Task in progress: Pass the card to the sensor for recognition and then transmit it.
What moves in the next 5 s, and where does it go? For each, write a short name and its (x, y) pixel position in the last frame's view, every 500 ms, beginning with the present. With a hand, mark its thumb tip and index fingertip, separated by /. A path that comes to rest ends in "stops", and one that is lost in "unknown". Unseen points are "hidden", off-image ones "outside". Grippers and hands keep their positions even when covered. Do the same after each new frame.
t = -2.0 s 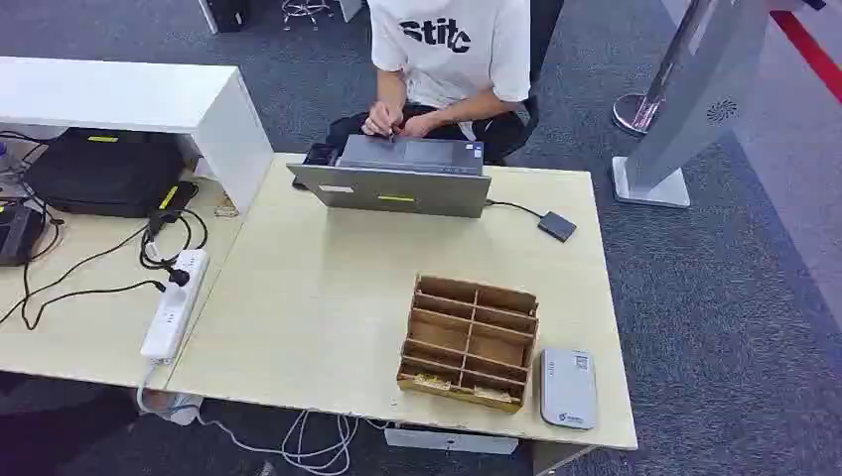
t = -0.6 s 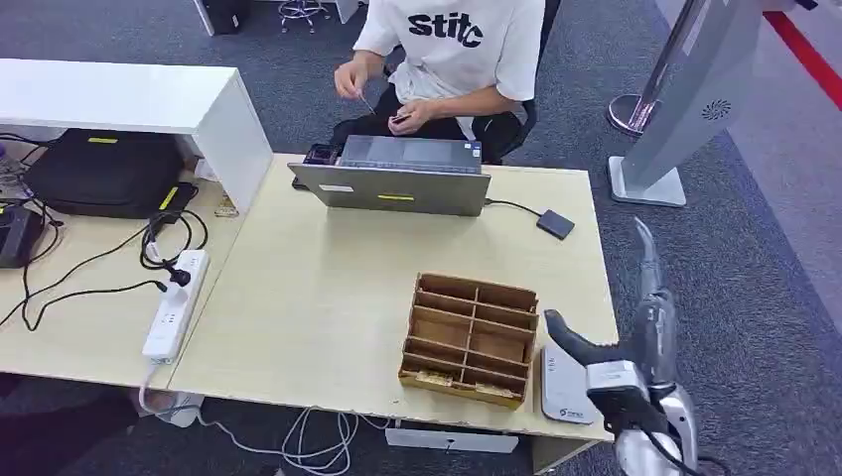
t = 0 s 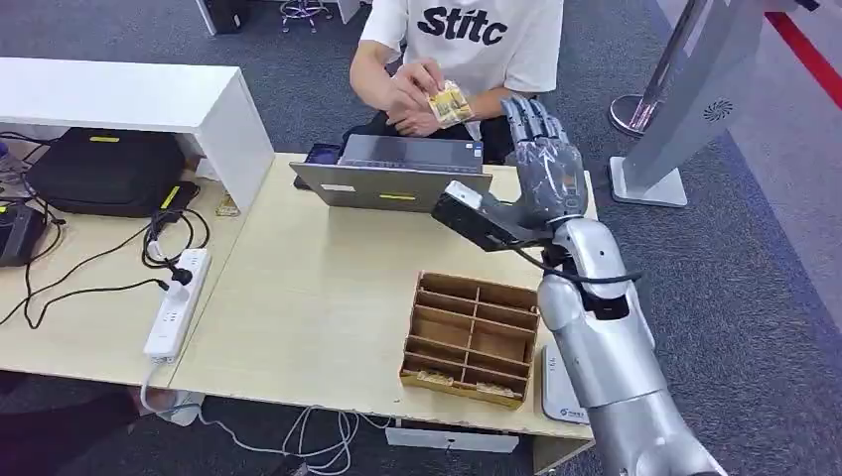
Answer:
yellow printed card: (449, 104) (489, 196) (505, 191) (520, 187) (535, 189) (544, 215) (555, 231) (570, 253) (573, 293) (575, 334) (570, 346)
robot hand: (463, 197)/(507, 101) (484, 210)/(495, 149) (508, 199)/(514, 153) (532, 188)/(533, 158) (555, 184)/(551, 168) (566, 207)/(555, 199) (577, 225)/(563, 219) (591, 247)/(581, 240) (590, 288)/(579, 282) (590, 330)/(578, 323) (585, 342)/(573, 336)
human hand on the left: (441, 83)/(434, 95) (480, 174)/(474, 189) (496, 177)/(493, 196) (512, 180)/(513, 203) (526, 185)/(533, 214) (514, 205)/(517, 253) (478, 202)/(456, 266) (444, 158)/(420, 212) (423, 123)/(407, 157) (402, 89)/(395, 102) (396, 87)/(392, 97)
human hand on the right: (397, 113)/(388, 122) (399, 113)/(391, 120) (399, 113)/(391, 122) (399, 113)/(391, 123) (400, 114)/(392, 125) (405, 118)/(397, 127) (411, 119)/(403, 129) (417, 119)/(408, 129) (414, 119)/(405, 130) stops

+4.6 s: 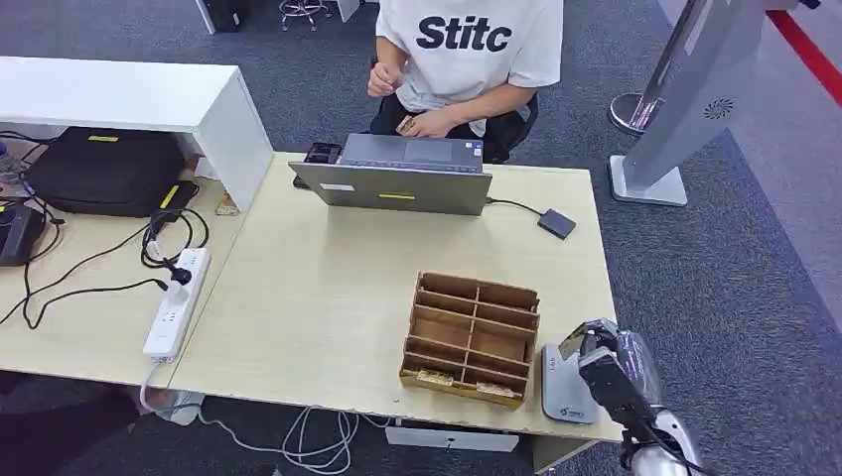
yellow printed card: (575, 342) (569, 347) (563, 352) (555, 306) (548, 259) (489, 175) (441, 144) (390, 83) (384, 116) (379, 122) (384, 125)
robot hand: (589, 338)/(578, 331) (584, 343)/(572, 337) (579, 348)/(567, 342) (571, 301)/(560, 294) (563, 254)/(554, 246) (503, 174)/(497, 161) (466, 176)/(471, 145) (448, 212)/(483, 120) (454, 252)/(496, 145) (459, 373)/(497, 278) (406, 445)/(411, 350)
human hand on the left: (397, 82)/(392, 91) (396, 89)/(392, 99) (395, 96)/(392, 107) (446, 134)/(434, 169) (498, 171)/(476, 232) (485, 162)/(492, 210) (437, 141)/(437, 156) (390, 78)/(384, 89) (386, 110)/(374, 122) (377, 113)/(368, 123) (379, 117)/(371, 128)
human hand on the right: (410, 120)/(401, 131) (410, 120)/(401, 131) (410, 120)/(401, 131) (410, 121)/(401, 131) (410, 122)/(400, 131) (412, 122)/(401, 131) (412, 121)/(402, 130) (413, 120)/(403, 129) (398, 114)/(389, 124) (385, 114)/(380, 125) (389, 120)/(380, 128)

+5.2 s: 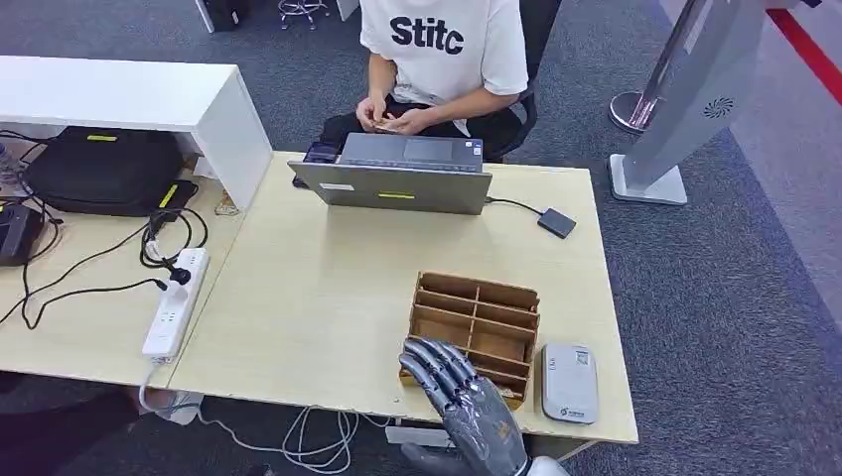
yellow printed card: (384, 125) (385, 126) (385, 128) (387, 128) (388, 126) (391, 110) (400, 115) (407, 118) stops
yellow printed card: (493, 391) (493, 391) (493, 391) (493, 391) (493, 391) (493, 391) (493, 391) (493, 391) (495, 368) stops
wooden compartment organizer: (470, 339) (470, 339) (470, 339) (470, 339) (470, 339) (470, 339) (470, 339) (470, 339) (467, 321) stops
robot hand: (403, 450)/(403, 358) (413, 443)/(392, 372) (426, 438)/(397, 373) (433, 439)/(403, 377) (433, 434)/(407, 367) (429, 439)/(400, 373) (429, 439)/(400, 373) (429, 439)/(400, 372) (417, 423)/(385, 366) (425, 419)/(400, 351) (431, 414)/(411, 343)
human hand on the left: (379, 118)/(372, 130) (380, 120)/(372, 129) (382, 121)/(374, 129) (382, 121)/(374, 130) (383, 122)/(375, 130) (380, 108)/(379, 124) (454, 208)/(459, 227) (488, 274)/(496, 295) (480, 258)/(489, 277) (533, 184)/(549, 192) (501, 157)/(509, 167)
human hand on the right: (388, 120)/(379, 128) (389, 121)/(380, 129) (389, 122)/(382, 129) (391, 122)/(383, 130) (391, 122)/(383, 130) (393, 107)/(383, 117) (402, 113)/(393, 124) (408, 118)/(400, 129) stops

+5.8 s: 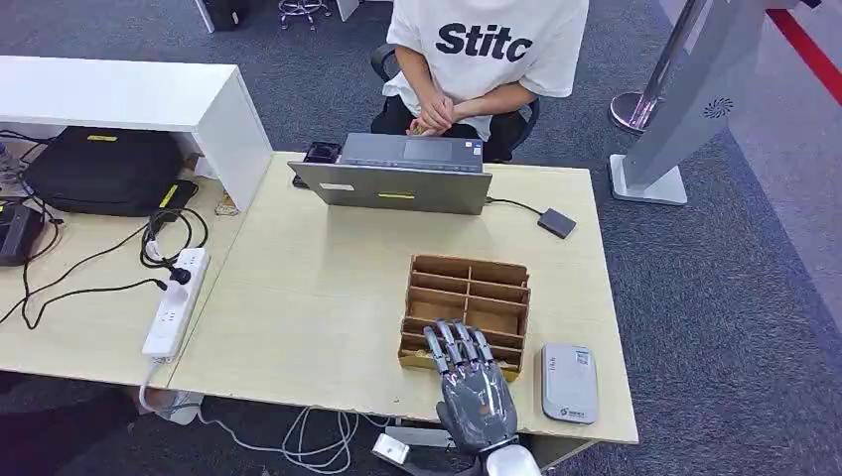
yellow printed card: (489, 364) (489, 364) hidden hidden hidden (545, 318) (544, 323) (542, 329) (541, 335) (529, 362) (527, 351)
wooden compartment organizer: (464, 317) (464, 317) (464, 317) (464, 317) (477, 314) (492, 311) (494, 311) (494, 313) (493, 314) (486, 324) (490, 310)
white card reader: (570, 384) (570, 384) (570, 384) (570, 384) (583, 384) (600, 385) stops
robot hand: (439, 406)/(428, 330) (445, 401)/(437, 325) (449, 394)/(445, 318) (452, 390)/(451, 312) (521, 383)/(536, 309) (606, 375)/(641, 308) (607, 366)/(645, 298) (586, 357)/(625, 286) (566, 347)/(604, 274) (555, 348)/(582, 275) (550, 348)/(573, 276)
human hand on the left: (450, 113)/(445, 128) (451, 114)/(446, 130) (451, 114)/(446, 130) (452, 114)/(447, 130) (459, 109)/(455, 124) (468, 103)/(465, 117) (476, 140)/(476, 155) (485, 188)/(486, 204) (493, 237)/(497, 254) (505, 255)/(508, 269) (513, 246)/(517, 260)

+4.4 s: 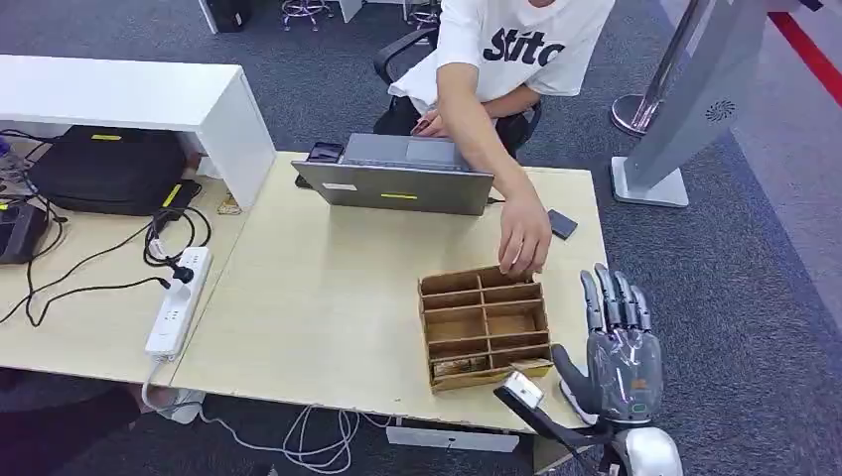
yellow printed card: (530, 364) (526, 352) (531, 347) (531, 347) (531, 347) (533, 347) (537, 346) (539, 343) (541, 339) (542, 335) (542, 326)
wooden compartment organizer: (485, 327) (489, 310) (493, 308) (493, 308) (493, 308) (495, 306) (499, 304) stops
robot hand: (556, 347)/(585, 274) (549, 351)/(568, 279) (555, 338)/(593, 267) (549, 356)/(570, 285) (542, 374)/(546, 303) (543, 380)/(541, 310) (549, 379)/(549, 309) (551, 367)/(550, 315) (552, 355)/(551, 321) (554, 343)/(553, 325) (558, 333)/(555, 316)
human hand on the left: (503, 256)/(505, 271) (513, 247)/(517, 260) (512, 243)/(517, 258) (507, 239)/(514, 253) (503, 236)/(510, 249) (505, 233)/(514, 246) (510, 231)/(521, 245) stops

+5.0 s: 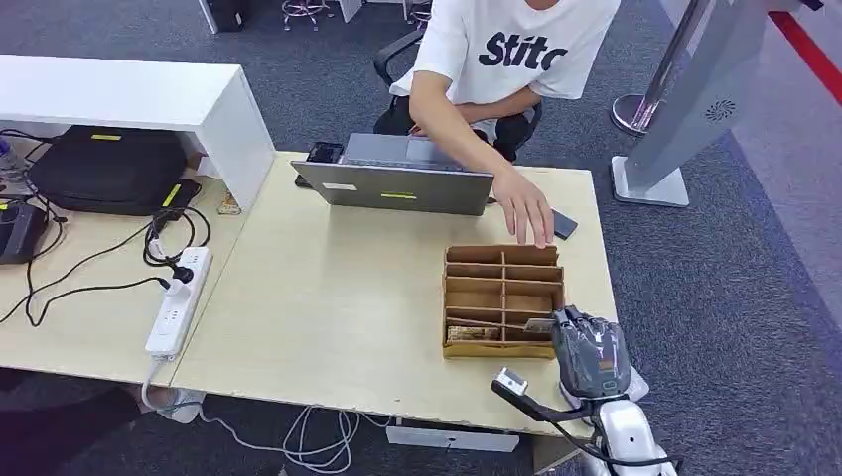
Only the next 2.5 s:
yellow printed card: (542, 326) (545, 289) (509, 210) (466, 171) (443, 134) (419, 97)
robot hand: (558, 333)/(555, 316) (568, 293)/(566, 279) (534, 217)/(531, 195) (514, 214)/(520, 174) (587, 236)/(608, 216) (659, 258)/(697, 259)
human hand on the left: (512, 231)/(522, 243) (520, 199)/(512, 217) (494, 202)/(490, 240) (459, 155)/(451, 169) (437, 122)/(429, 133) (415, 89)/(407, 97)
human hand on the right: (420, 125)/(412, 133) (420, 124)/(412, 133) (425, 120)/(415, 131) (425, 117)/(417, 129) (421, 105)/(414, 115) (417, 92)/(412, 101)

